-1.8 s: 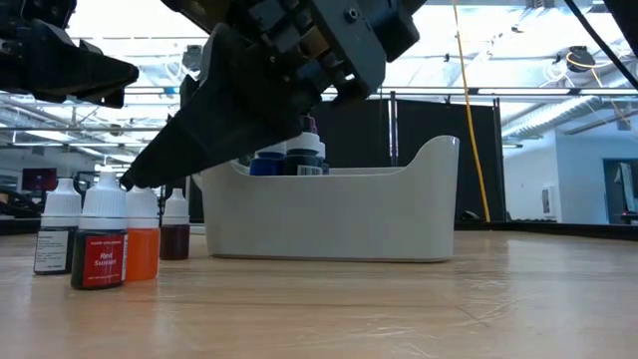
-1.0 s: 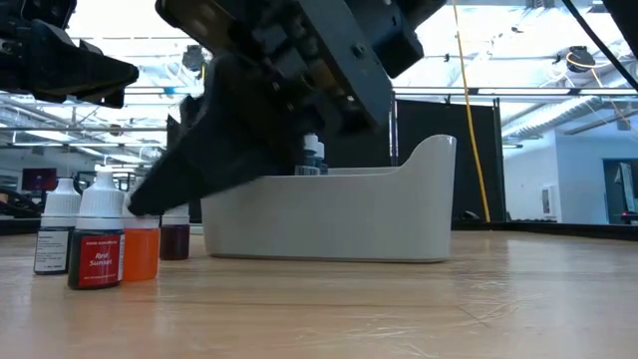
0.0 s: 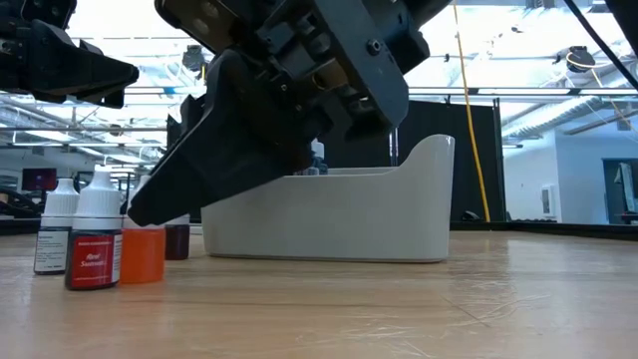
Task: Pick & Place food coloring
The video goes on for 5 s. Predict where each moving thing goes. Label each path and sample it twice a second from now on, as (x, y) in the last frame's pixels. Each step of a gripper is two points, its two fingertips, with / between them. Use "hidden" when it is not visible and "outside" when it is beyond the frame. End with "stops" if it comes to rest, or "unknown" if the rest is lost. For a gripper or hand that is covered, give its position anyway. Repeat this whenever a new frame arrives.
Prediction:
orange food coloring bottle: (144, 234) (145, 235) (145, 235) (146, 235) (152, 235) (170, 229) (217, 106) (252, 1) (285, 1) (317, 9) (359, 42)
robot's right gripper: (129, 227)/(127, 225) (107, 205)/(109, 206) (111, 209)/(112, 210) (111, 208)/(112, 209) (118, 214)/(119, 215) (138, 209)/(138, 210) (186, 99)/(185, 103) outside outside outside/(295, 7) (351, 22)/(349, 29)

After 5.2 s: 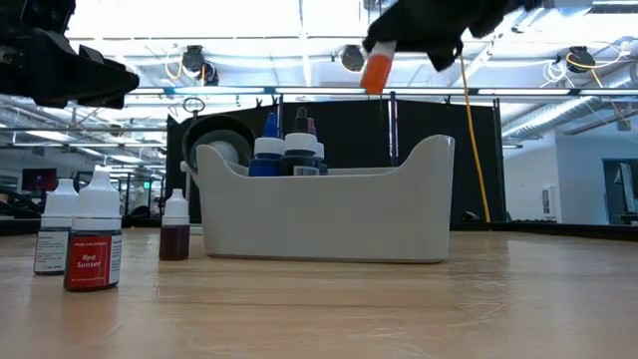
orange food coloring bottle: (380, 61) (377, 77) (373, 93) (374, 97) (379, 110) (380, 124) (371, 142) (356, 162) hidden hidden hidden
robot's left gripper: (141, 78)/(135, 77) (136, 80)/(130, 77) (145, 60)/(140, 58) (155, 47)/(151, 44) stops
robot's right gripper: (368, 42)/(368, 48) (371, 74)/(372, 78) (365, 82)/(366, 86) (362, 87)/(364, 91) (362, 98)/(361, 101) (364, 117)/(363, 119) (354, 127)/(355, 128) (341, 154)/(342, 154) (331, 182)/(332, 182) (328, 184)/(329, 184) (342, 173)/(342, 173)

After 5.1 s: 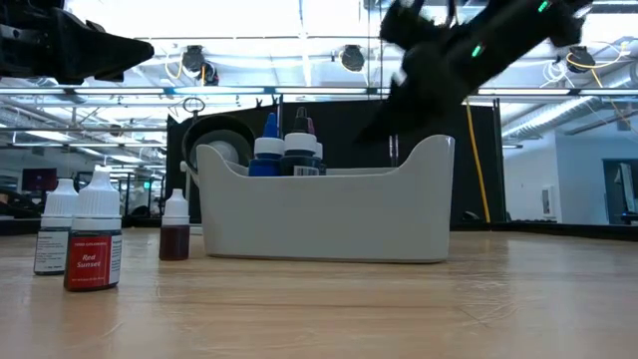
robot's left gripper: (156, 47)/(152, 46) (156, 47)/(152, 46) (153, 43)/(149, 43) (153, 44)/(150, 44) (156, 50)/(153, 48) outside (21, 111)/outside (115, 133)/(53, 112) (140, 145)/(68, 121) (116, 189)/(38, 176) (124, 207)/(54, 198)
robot's right gripper: (355, 159)/(355, 159) (408, 40)/(408, 40) (451, 65)/(451, 65) (479, 79)/(479, 79) (494, 54)/(494, 54) (494, 37)/(494, 37) stops

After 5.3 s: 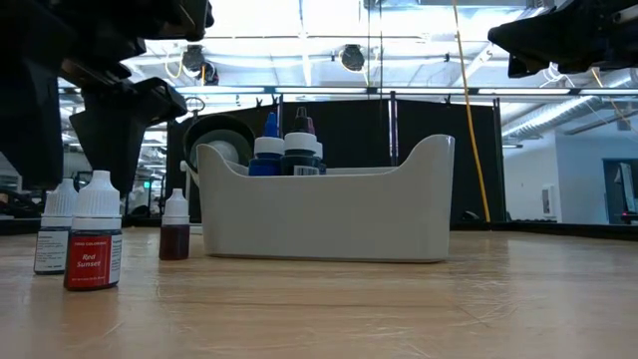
dark bottle with white label: (59, 230) (57, 231) (56, 231) (56, 231) (32, 224) (57, 80) (111, 19) (194, 36) (291, 54) (350, 73) (400, 93)
robot's left gripper: (129, 205)/(57, 195) (99, 252)/(8, 258) (112, 231)/(26, 226) (110, 233)/(47, 234) (58, 237)/(31, 236) (84, 91)/(61, 84) (140, 10)/outside (185, 60)/(173, 53) (288, 62)/(278, 55) (401, 16)/(395, 7) (427, 80)/(425, 77)
robot's right gripper: (494, 37)/(494, 37) (493, 34)/(493, 34) (493, 35)/(493, 35) (493, 35)/(493, 35) (493, 35)/(493, 35) (493, 35)/(493, 35) (494, 40)/(494, 40) (494, 44)/(494, 44) (494, 48)/(494, 48) (494, 50)/(494, 50) (495, 54)/(495, 54)

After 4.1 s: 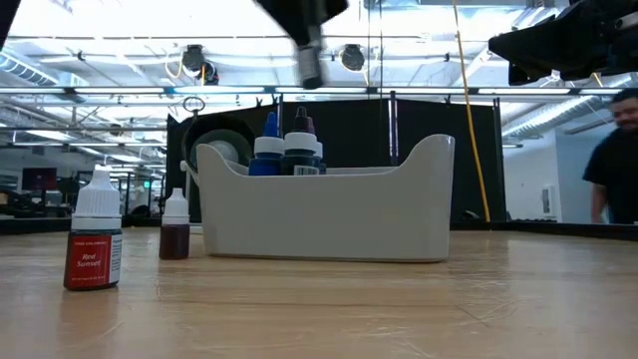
dark bottle with white label: (310, 58) (360, 77) (410, 97) hidden hidden hidden hidden hidden hidden hidden hidden
robot's left gripper: (311, 64)/(302, 57) (423, 10)/(419, 2) (417, 98)/(414, 94) (392, 167)/(388, 167) (386, 206)/(382, 207) (383, 215)/(378, 217) (416, 126)/(405, 123) outside outside (188, 69)/(188, 69) (169, 96)/(168, 95)

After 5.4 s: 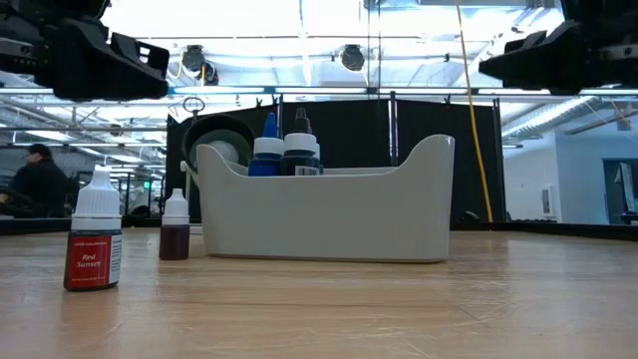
robot's left gripper: (169, 88)/(167, 88) (174, 85)/(169, 84) (200, 59)/(196, 58) (203, 120)/(202, 122) (197, 110)/(195, 111) stops
robot's right gripper: (485, 69)/(485, 69) (446, 29)/(446, 29) (316, 10)/(316, 12) outside (98, 59)/(120, 88) (51, 47)/(85, 81) (85, 121)/(115, 134) (56, 140)/(93, 148) (48, 180)/(87, 181) (49, 191)/(88, 191) (51, 212)/(91, 209)

